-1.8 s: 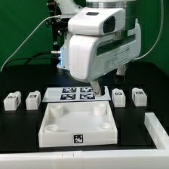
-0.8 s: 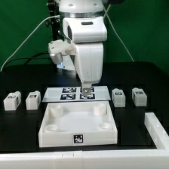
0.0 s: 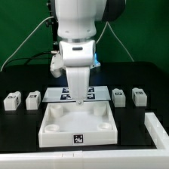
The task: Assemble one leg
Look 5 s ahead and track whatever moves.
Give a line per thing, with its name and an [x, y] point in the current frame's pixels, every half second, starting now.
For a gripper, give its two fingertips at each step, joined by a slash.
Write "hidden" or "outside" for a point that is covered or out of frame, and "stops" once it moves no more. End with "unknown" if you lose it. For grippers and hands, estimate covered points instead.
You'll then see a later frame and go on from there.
white square tabletop: [78, 124] [78, 124] [78, 124] [90, 128] [103, 131] [113, 133] [118, 134] stops
gripper: [80, 103]/[79, 90] [79, 114]/[79, 100] [79, 108]/[79, 106] [79, 108]/[79, 106] [87, 110]/[87, 108] [111, 114]/[110, 113] [112, 116]/[111, 114] [113, 122]/[110, 108] [113, 123]/[109, 108] [117, 106]/[118, 93] [133, 96]/[152, 87]

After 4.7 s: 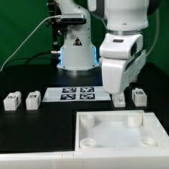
white table leg with tags: [139, 97] [139, 97] [139, 97] [139, 97] [140, 97] [140, 97] [142, 97] [143, 94] [142, 81] [138, 64] [133, 51]
gripper: [124, 100]/[133, 89] [137, 95]/[161, 89] [134, 91]/[157, 86] [134, 89]/[157, 86] [133, 91]/[156, 89] [134, 95]/[156, 93] [139, 95]/[149, 94] [139, 95]/[149, 94] [138, 86]/[149, 85] [126, 56]/[138, 54] [125, 43]/[138, 42]

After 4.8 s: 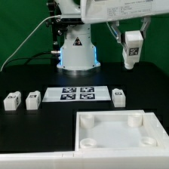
white table leg with tags: [133, 49] [133, 54] [134, 59] [138, 71] [149, 92] [154, 109] [151, 114] [149, 117] [149, 121] [149, 125] [149, 125]
gripper: [125, 42]/[138, 40] [122, 44]/[135, 42] [124, 53]/[139, 51] [132, 60]/[148, 58] [141, 85]/[156, 82] [144, 101]/[159, 98] [142, 103]/[157, 100] [138, 108]/[153, 106] [137, 113]/[151, 110] [138, 116]/[153, 114] [129, 117]/[161, 112]

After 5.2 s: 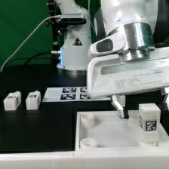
white table leg with tags: [149, 125] [149, 125] [150, 125] [150, 125] [150, 125] [150, 125] [150, 125] [149, 125] [146, 126] [150, 126] [150, 126]
gripper: [129, 117]/[162, 112] [132, 108]/[166, 103] [132, 99]/[166, 93] [132, 99]/[166, 93] [129, 94]/[163, 88] [132, 101]/[167, 94] [131, 120]/[165, 115] [141, 117]/[157, 118] [143, 117]/[156, 122] [153, 117]/[159, 125] [141, 114]/[167, 123]

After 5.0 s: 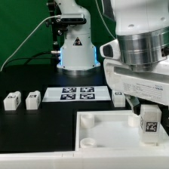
gripper: [141, 114]/[167, 123] [133, 119]/[167, 116] [141, 117]/[159, 118] [145, 116]/[154, 122] [144, 114]/[160, 124] [137, 118]/outside [144, 119]/[161, 119] [144, 119]/[153, 124] [151, 119]/[154, 126] [140, 116]/outside [130, 122]/[166, 119]

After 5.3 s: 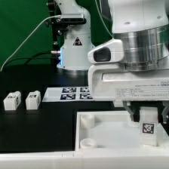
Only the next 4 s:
gripper: [137, 120]/[161, 121] [141, 118]/[150, 124] [150, 116]/[149, 126] [141, 115]/[162, 126] [128, 122]/[164, 123] [139, 121]/[153, 124] [141, 119]/[147, 126] [144, 117]/[143, 126] [146, 104]/[149, 119]

